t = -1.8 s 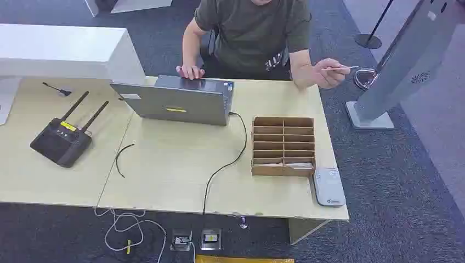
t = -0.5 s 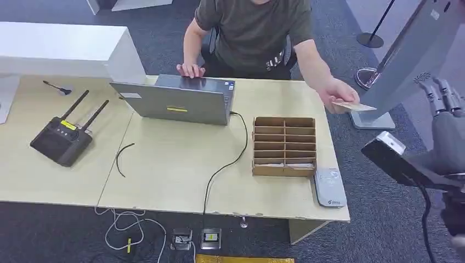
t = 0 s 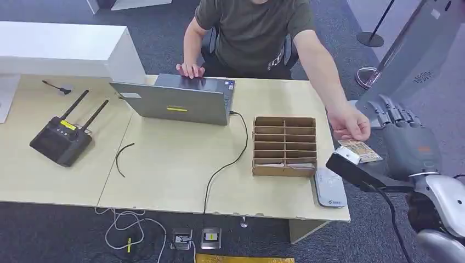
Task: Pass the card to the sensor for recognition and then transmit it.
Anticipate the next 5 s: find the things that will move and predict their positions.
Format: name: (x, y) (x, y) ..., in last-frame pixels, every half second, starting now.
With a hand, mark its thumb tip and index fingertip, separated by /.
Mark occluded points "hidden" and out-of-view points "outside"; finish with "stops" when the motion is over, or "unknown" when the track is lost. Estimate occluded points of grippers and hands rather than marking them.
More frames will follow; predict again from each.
tan patterned card: (360, 150) (359, 140) (355, 152) (352, 164) (349, 182) (344, 185) (345, 182) (345, 178) (346, 175) (344, 156) (343, 137)
human hand on the right: (360, 137)/(365, 138) (365, 132)/(371, 137) (345, 125)/(349, 128) (325, 117)/(327, 120) (323, 118)/(325, 121) (323, 117)/(324, 121) (323, 116)/(324, 120) (323, 116)/(324, 120) (323, 116)/(324, 119) (325, 124)/(328, 130) (328, 131)/(333, 141)
right robot hand: (357, 165)/(368, 102) (363, 145)/(359, 136) (356, 156)/(355, 145) (350, 167)/(352, 154) (347, 185)/(351, 174) (344, 193)/(339, 188) (344, 189)/(341, 183) (344, 185)/(342, 178) (344, 181)/(343, 173) (341, 163)/(340, 154) (339, 145)/(338, 134)

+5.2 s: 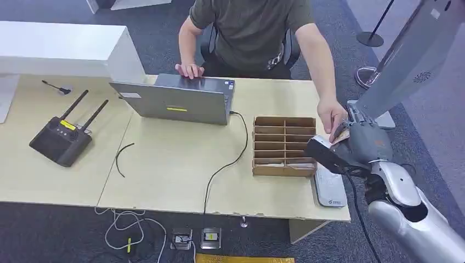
tan patterned card: (341, 136) (329, 100) (275, 98) stops
human hand on the right: (328, 131)/(332, 141) (333, 93)/(337, 98) (275, 94)/(283, 100) (271, 96)/(277, 102) stops
right robot hand: (337, 145)/(336, 134) (332, 151)/(344, 115) (323, 168)/(339, 129) (316, 183)/(327, 140) (311, 189)/(319, 145) (305, 193)/(310, 149) (297, 190)/(303, 148) (293, 182)/(300, 142) (296, 179)/(304, 139) (297, 180)/(304, 140) (298, 180)/(302, 144)

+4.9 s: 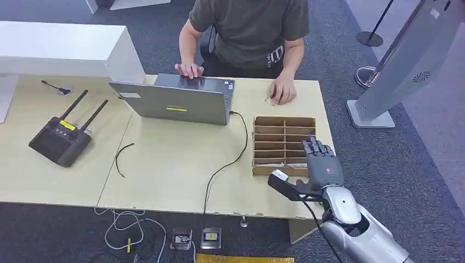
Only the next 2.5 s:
human hand on the right: (271, 95)/(276, 102) (271, 95)/(276, 102) (270, 95)/(276, 102) (274, 98)/(280, 104) (280, 102)/(288, 107) (286, 106)/(295, 110)
right robot hand: (298, 181)/(304, 141) (297, 175)/(297, 158) (296, 176)/(294, 168) (295, 166)/(292, 159) (294, 148)/(291, 139) (294, 129)/(290, 120)

